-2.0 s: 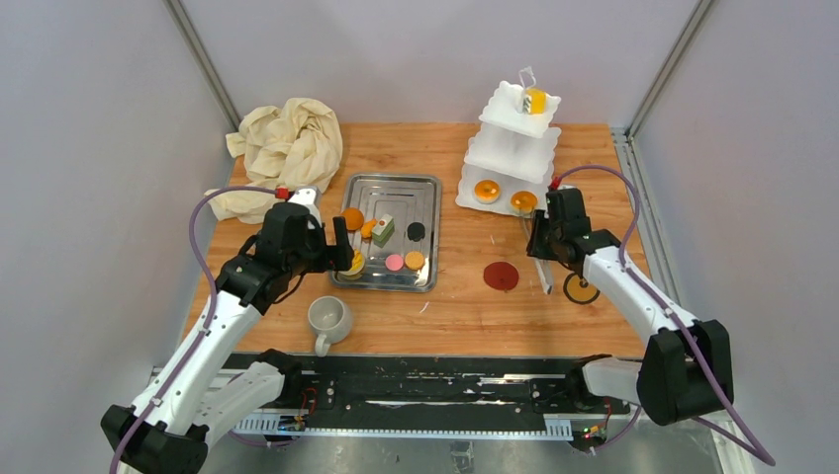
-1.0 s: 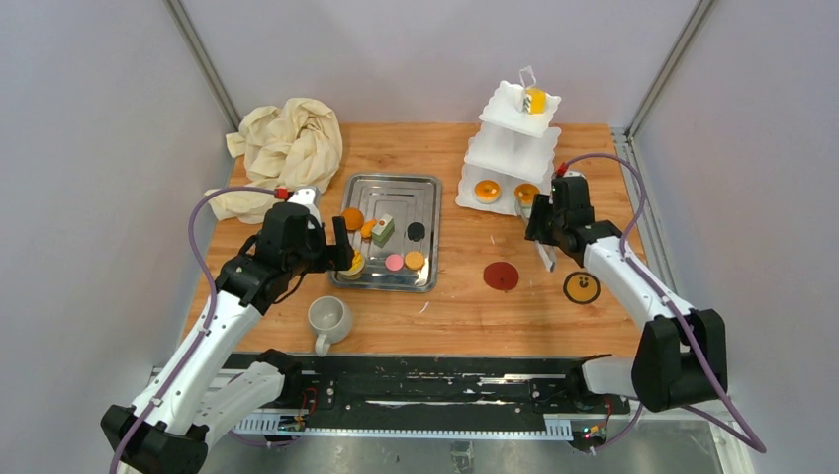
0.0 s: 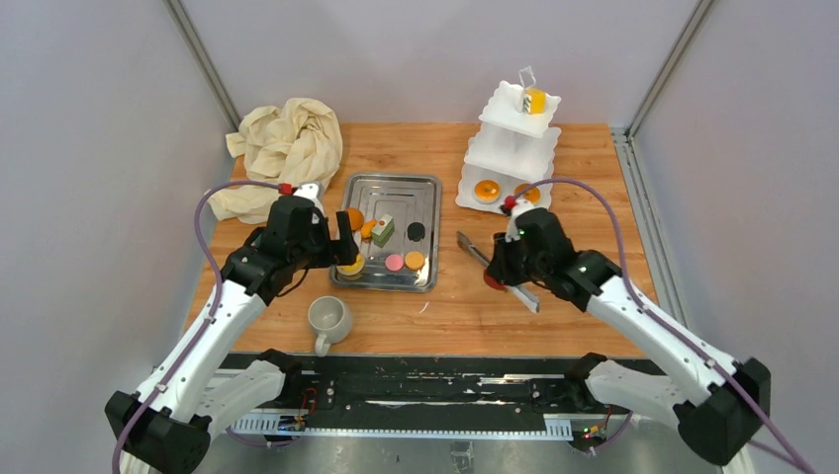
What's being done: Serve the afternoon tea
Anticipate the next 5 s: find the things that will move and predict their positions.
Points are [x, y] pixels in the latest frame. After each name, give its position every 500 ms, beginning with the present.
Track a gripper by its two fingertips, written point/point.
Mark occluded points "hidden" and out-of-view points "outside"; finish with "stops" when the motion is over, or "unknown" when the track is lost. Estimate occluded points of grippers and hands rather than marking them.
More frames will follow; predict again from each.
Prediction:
metal serving tongs: [498, 272] [451, 261] [440, 257] [444, 253] [485, 245] [536, 241] [525, 215] [513, 192] [493, 221] [473, 251] [460, 280]
black round cookie: [416, 232] [416, 232] [416, 231] [422, 227] [457, 208] [516, 197] [508, 176] [501, 158] stops
robot's left gripper: [318, 251]/[357, 248] [313, 254]/[352, 250] [309, 255]/[349, 251] [310, 255]/[349, 251] [338, 239]/[375, 236] [370, 227]/[405, 226] [370, 231]/[404, 230] [370, 232]/[405, 232] [370, 231]/[405, 232] [364, 239]/[398, 239] [357, 256]/[391, 257]
robot's right gripper: [490, 270]/[495, 268] [439, 257]/[452, 251] [432, 255]/[447, 249] [433, 247]/[446, 241] [480, 245]/[494, 241] [531, 236]/[547, 235] [516, 204]/[531, 204] [507, 187]/[521, 188] [507, 179]/[527, 181] [523, 205]/[537, 206] [502, 262]/[519, 263]

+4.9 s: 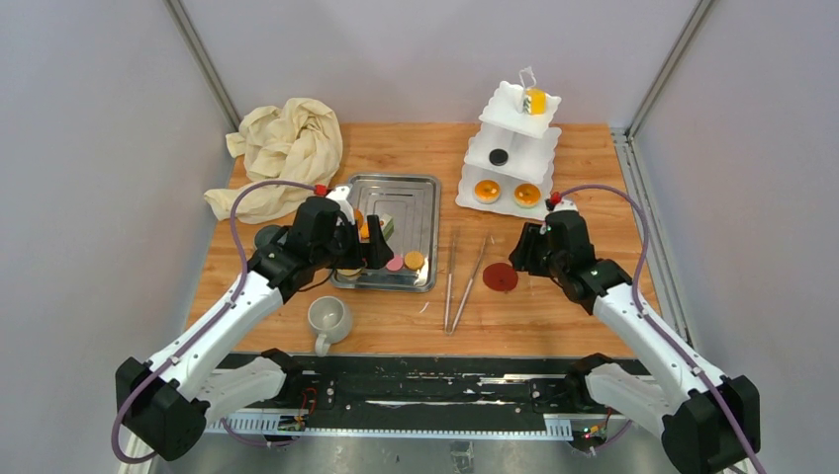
metal serving tongs: [460, 280] [460, 280] [458, 280] [455, 280] [452, 280] [465, 283] [479, 288] stops
robot's left gripper: [359, 253]/[393, 254] [339, 265]/[376, 264] [334, 265]/[372, 264] [338, 257]/[376, 258] [340, 257]/[377, 259] [341, 256]/[378, 259] [345, 257]/[382, 260] [347, 255]/[384, 258] [348, 251]/[385, 254] stops
robot's right gripper: [510, 257]/[527, 259] [476, 275]/[493, 277] [472, 283]/[485, 286] [470, 286]/[485, 288] [458, 281]/[474, 283] [474, 286]/[475, 286] [491, 286]/[493, 285] [481, 286]/[509, 279] [473, 304]/[506, 294] [470, 300]/[491, 292] [481, 296]/[491, 292]

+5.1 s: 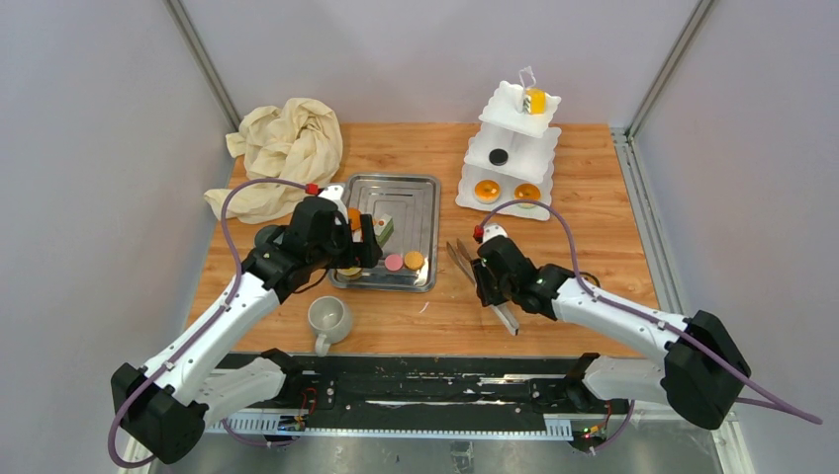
metal serving tongs: [482, 288] [471, 279] [458, 283] [450, 282] [444, 282] [461, 265] [523, 229] [558, 214] [554, 184] [549, 172] [554, 186]
golden round biscuit: [414, 261] [414, 261] [414, 261] [415, 260] [415, 259] [435, 240] [498, 188] [542, 178] [542, 156] [539, 147] [536, 144]
robot's right gripper: [479, 292]/[490, 288] [467, 282]/[475, 279] [455, 289]/[463, 285] [445, 290]/[459, 283] [440, 288]/[452, 281] [448, 268]/[461, 261] [522, 232]/[537, 230] [557, 215]/[573, 216] [549, 183]/[564, 184] [544, 170]/[558, 170] [549, 168]/[562, 168]

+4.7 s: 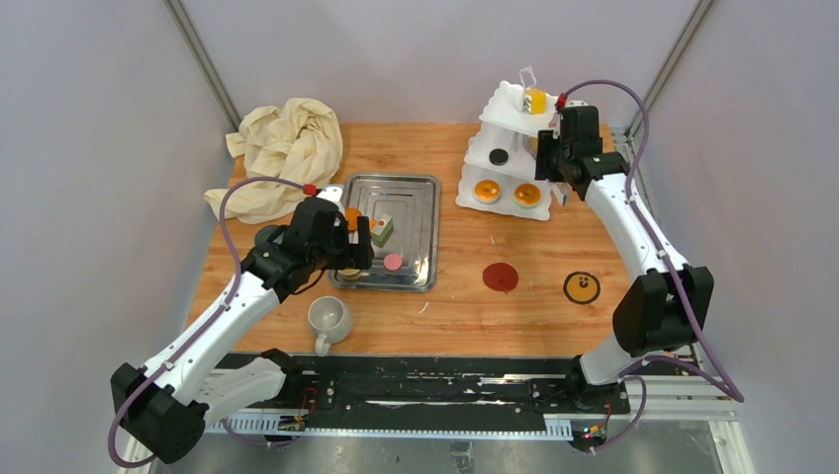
metal serving tongs: [548, 169] [558, 197] [536, 243] [440, 259] [394, 252] [419, 249] [418, 251] [416, 253] [452, 209] [505, 165] [530, 145]
green layered cake slice: [383, 230] [383, 230] [383, 230] [383, 230] [382, 232] [389, 231] [392, 227] [394, 224] [416, 164] [480, 120] [510, 102]
robot's left gripper: [335, 251]/[373, 253] [333, 249]/[371, 251] [324, 250]/[363, 248] [304, 252]/[344, 246] [296, 253]/[336, 246] [303, 254]/[343, 248] stops
robot's right gripper: [541, 169]/[561, 170] [556, 177]/[567, 177] [527, 246]/[536, 245] [432, 267]/[439, 264] [390, 254]/[397, 251] [417, 254]/[424, 251] [416, 258]/[432, 251] [416, 261]/[424, 257] [446, 219]/[456, 215] [530, 161]/[541, 160] [526, 157]/[537, 156]

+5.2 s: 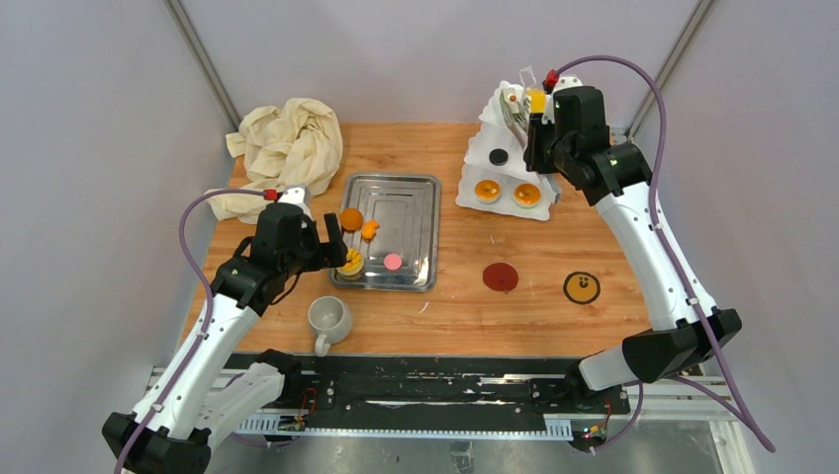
metal serving tongs: [530, 145] [530, 148] [543, 159] [482, 235] [423, 259] [392, 258] [391, 257] [406, 258] [435, 257] [420, 257] [415, 257]
orange fish-shaped pastry: [370, 229] [370, 229] [370, 229] [370, 229] [370, 229] [369, 229] [367, 230] hidden [396, 225] stops
robot's right gripper: [528, 155]/[539, 155] [524, 155]/[540, 154] [539, 160]/[552, 158] [474, 252]/[485, 247] [416, 265]/[430, 257] [389, 261]/[407, 253] [385, 257]/[399, 251] [409, 254]/[421, 249] [432, 256]/[442, 252] [416, 262]/[427, 257] [411, 259]/[424, 253]

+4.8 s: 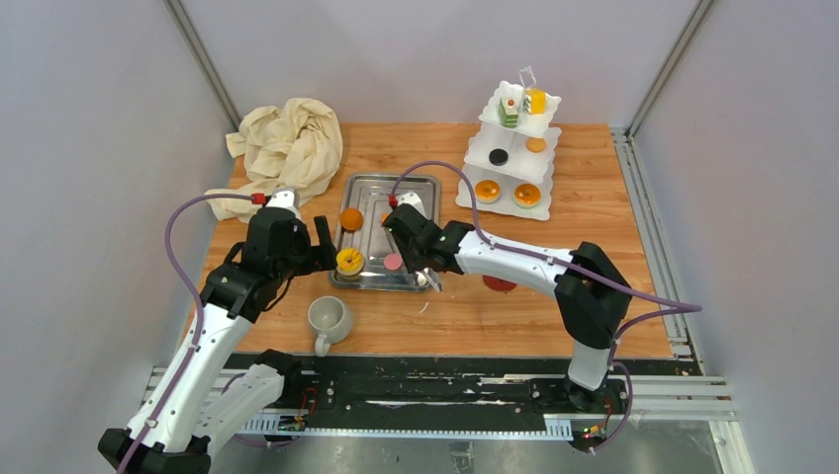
metal serving tongs: [414, 257] [416, 258] [442, 248] [481, 238] [524, 241] [558, 233] [558, 216] [544, 203] [544, 199] [570, 211] [512, 262]
orange fish-shaped pastry: [395, 227] hidden hidden [481, 200] [512, 203] [554, 198] hidden hidden hidden [518, 185] [518, 185]
robot's right gripper: [411, 259]/[422, 254] [410, 261]/[422, 255] [429, 257]/[440, 252] [479, 236]/[491, 235] [517, 241]/[529, 241] [565, 232]/[577, 236] [552, 207]/[562, 211] [538, 200]/[547, 204] [536, 194]/[549, 199] [564, 209]/[573, 213] [516, 266]/[524, 265]

